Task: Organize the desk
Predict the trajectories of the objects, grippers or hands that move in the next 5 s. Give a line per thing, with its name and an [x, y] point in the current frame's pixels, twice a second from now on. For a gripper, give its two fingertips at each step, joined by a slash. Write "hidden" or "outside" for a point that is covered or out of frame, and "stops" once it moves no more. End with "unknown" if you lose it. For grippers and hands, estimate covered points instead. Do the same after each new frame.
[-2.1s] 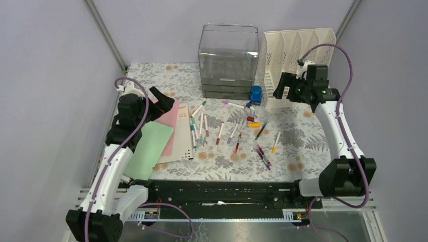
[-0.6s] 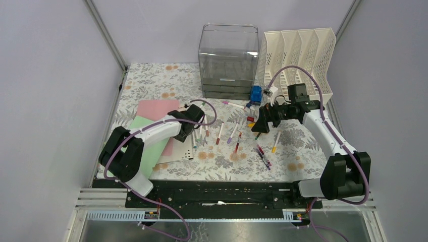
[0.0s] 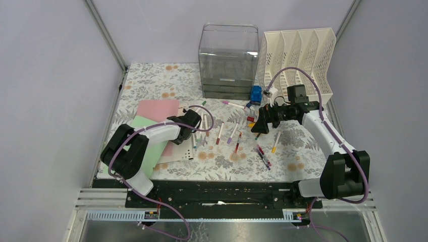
green clipboard: [139, 149] [139, 146] [146, 136] [164, 124] [193, 103] [203, 100] [207, 99] [213, 100] [235, 105] [244, 118] [236, 118]
robot's left gripper: [163, 135]/[170, 139] [161, 136]/[162, 136] [166, 114]/[166, 114] [175, 97]/[175, 97] [178, 82]/[178, 82] [185, 82]/[185, 82] [187, 83]/[187, 83] [170, 90]/[182, 76] [184, 80]/[202, 88] [198, 80]/[197, 85] [204, 88]/[205, 98]
robot's right gripper: [251, 130]/[259, 122] [251, 130]/[259, 122] [250, 129]/[256, 120] [238, 124]/[241, 113] [205, 113]/[210, 101] [195, 120]/[205, 103] [211, 110]/[213, 107] [226, 104]/[226, 104] [255, 109]/[255, 109] [259, 118]/[259, 118] [252, 117]/[252, 117]

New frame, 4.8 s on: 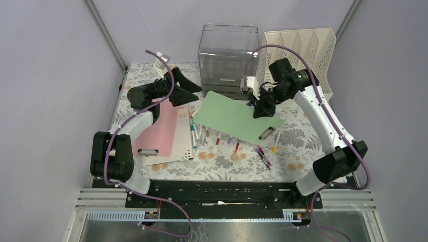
green clipboard: [237, 118] [234, 118] [233, 117] [217, 93] [201, 70] [211, 58] [221, 53] [235, 52] [262, 50] [297, 51] [326, 52]
robot's left gripper: [202, 88]/[198, 96] [210, 94]/[213, 105] [212, 105]/[212, 105] [189, 88]/[189, 88] [171, 70]/[171, 70] [179, 62]/[179, 62] [190, 60]/[190, 60] [194, 60]/[194, 60] [184, 79]/[196, 74] [165, 96]/[181, 92] [165, 101]/[182, 96]
robot's right gripper: [254, 117]/[254, 117] [250, 115]/[250, 115] [250, 112]/[250, 112] [252, 87]/[258, 72] [269, 89]/[274, 80] [256, 86]/[258, 80] [259, 62]/[257, 61] [264, 52]/[264, 52] [291, 51]/[291, 51] [314, 54]/[314, 54] [341, 50]/[341, 50]

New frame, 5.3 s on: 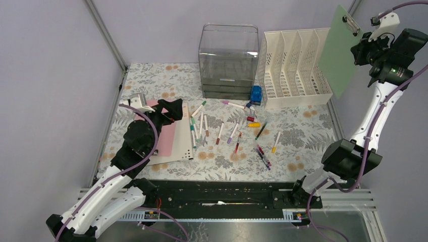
green clipboard: [340, 51] [337, 50] [333, 50] [328, 57] [324, 60] [320, 61] stops
robot's left gripper: [163, 103]/[181, 99] [165, 102]/[184, 98] [166, 101]/[184, 96] [169, 101]/[186, 96] [169, 101]/[187, 96] [169, 107]/[187, 103] [169, 118]/[187, 114] [161, 136]/[173, 125] [147, 145]/[151, 136] [144, 148]/[146, 143] [145, 149]/[147, 145]
robot's right gripper: [352, 48]/[352, 48] [350, 46]/[350, 46] [342, 45]/[342, 45] [334, 58]/[334, 58] [326, 65]/[342, 63] [335, 75]/[355, 74] [317, 97]/[335, 96] [286, 108]/[299, 104] [262, 117]/[271, 111] stops

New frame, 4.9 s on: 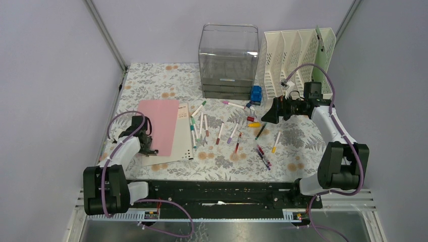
pink clipboard: [155, 128] [157, 124] [158, 123] [164, 122] [167, 122] [170, 123] [173, 124] [174, 124] [174, 123] stops
robot's left gripper: [146, 150]/[147, 146] [145, 147]/[146, 144] [145, 145]/[146, 145] [143, 140]/[143, 140] [145, 135]/[145, 135] [148, 135]/[148, 135] [151, 137]/[151, 137] [153, 138]/[153, 138] [146, 141]/[152, 123] [138, 141]/[147, 122] [152, 145]/[156, 127]
robot's right gripper: [262, 119]/[270, 114] [262, 119]/[270, 114] [262, 119]/[270, 114] [261, 119]/[269, 114] [243, 128]/[246, 115] [195, 145]/[191, 124] [179, 158]/[175, 140] [172, 142]/[172, 137] [171, 138]/[171, 138] [170, 134]/[170, 134] [169, 133]/[169, 133]

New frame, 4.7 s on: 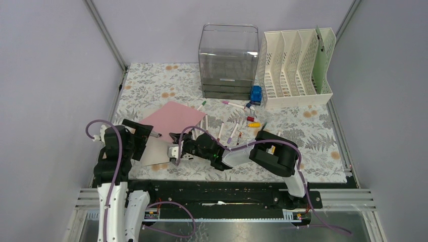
pink clipboard: [173, 122] [170, 122] [157, 117] [147, 109] [160, 97] [187, 97] [214, 108] [228, 118] [230, 125] [234, 130] [243, 123]
robot's left gripper: [145, 145]/[152, 127] [153, 139]/[156, 127] [151, 128]/[151, 127] [136, 114]/[137, 113] [144, 101]/[145, 101] [168, 99]/[169, 99] [194, 110]/[194, 111] [211, 117]/[211, 118] [218, 120]/[218, 121] [218, 122]/[218, 123] [201, 104]/[214, 119]
robot's right gripper: [169, 133]/[169, 133] [168, 133]/[168, 133] [164, 138]/[166, 129] [166, 144]/[170, 122] [208, 135]/[208, 114] [232, 122]/[229, 101] [239, 109]/[239, 92] [240, 111]/[241, 94] [238, 115]/[236, 101] [235, 112]/[235, 112] [243, 106]/[243, 106]

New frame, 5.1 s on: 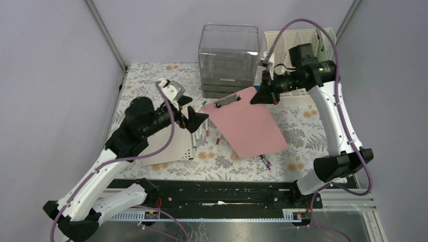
pink clipboard: [245, 122] [294, 83] [314, 65] [331, 48] [325, 47] [319, 51] [313, 57] [307, 61] [304, 64] stops
robot's left gripper: [193, 99]/[209, 114] [178, 102]/[197, 108] [170, 103]/[190, 107] [169, 106]/[189, 109] [170, 106]/[189, 108] [171, 106]/[190, 107] [172, 106]/[191, 107] [172, 106]/[191, 106] [173, 114]/[191, 112] [173, 127]/[188, 121] [177, 139]/[191, 131]
robot's right gripper: [251, 101]/[251, 101] [309, 64]/[309, 64] [342, 44]/[342, 44] [351, 37]/[351, 37] [344, 42]/[344, 42] [331, 47]/[331, 47] [327, 55]/[327, 55] [315, 65]/[329, 63] [332, 51]/[351, 46] [300, 95]/[318, 90] [285, 106]/[300, 99]

